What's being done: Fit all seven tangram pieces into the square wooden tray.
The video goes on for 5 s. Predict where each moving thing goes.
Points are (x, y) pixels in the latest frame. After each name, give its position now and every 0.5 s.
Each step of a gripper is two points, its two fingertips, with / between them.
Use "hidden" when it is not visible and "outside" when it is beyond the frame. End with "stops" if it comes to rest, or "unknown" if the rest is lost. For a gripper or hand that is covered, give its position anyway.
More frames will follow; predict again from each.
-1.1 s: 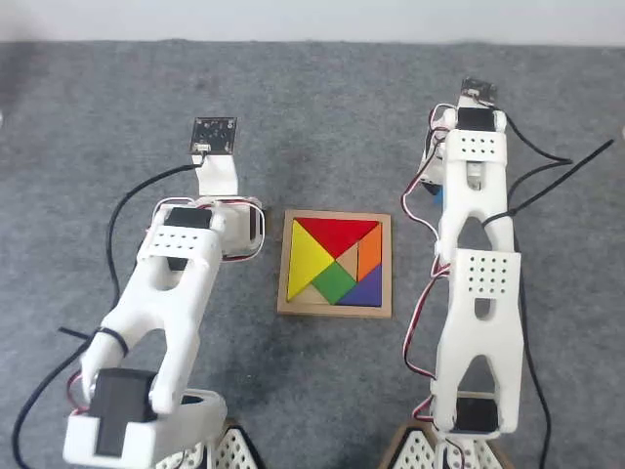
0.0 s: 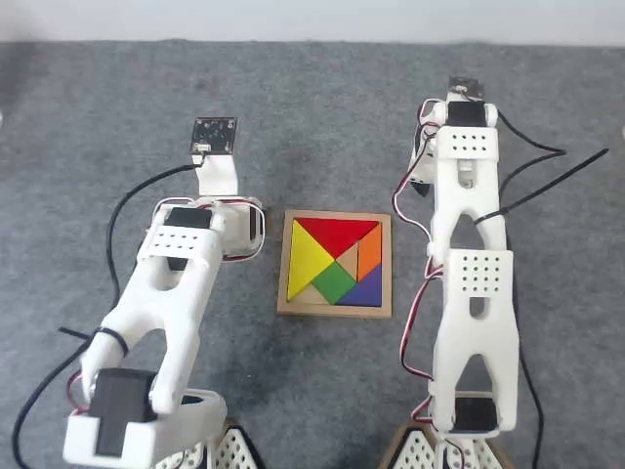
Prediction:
small blue triangle: hidden (445, 188) (446, 189) (434, 187) (424, 186) (398, 204) (353, 229) hidden hidden hidden hidden
left gripper: (248, 233)/(225, 233) (248, 233)/(225, 233) (248, 233)/(225, 233) (248, 233)/(225, 233) (248, 233)/(225, 233) (220, 220)/(198, 223) (169, 224)/(147, 232) (150, 234)/(128, 243) stops
right gripper: (426, 194)/(452, 189) (434, 191)/(456, 191) (436, 189)/(456, 191) (425, 187)/(444, 190) (414, 186)/(434, 188) (388, 206)/(408, 203) (341, 234)/(362, 226) (317, 264)/(329, 250) (312, 292)/(314, 273) (311, 303)/(312, 284) (311, 304)/(311, 286)

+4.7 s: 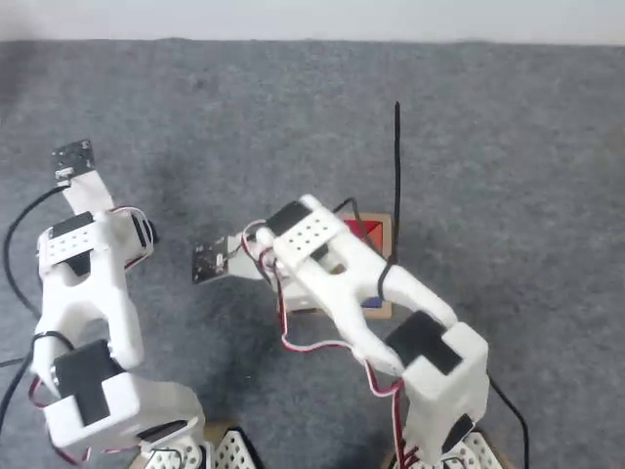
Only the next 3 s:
left gripper: (153, 233)/(131, 241) (154, 233)/(132, 241) (154, 233)/(132, 241) (154, 233)/(132, 241) (160, 211)/(136, 219) (209, 244)/(184, 245) (223, 257)/(198, 256)
right gripper: (311, 305)/(311, 286) (311, 304)/(311, 285) (312, 304)/(311, 285) (313, 308)/(311, 285) (324, 254)/(338, 238) (429, 284)/(449, 276) (450, 300)/(470, 293)

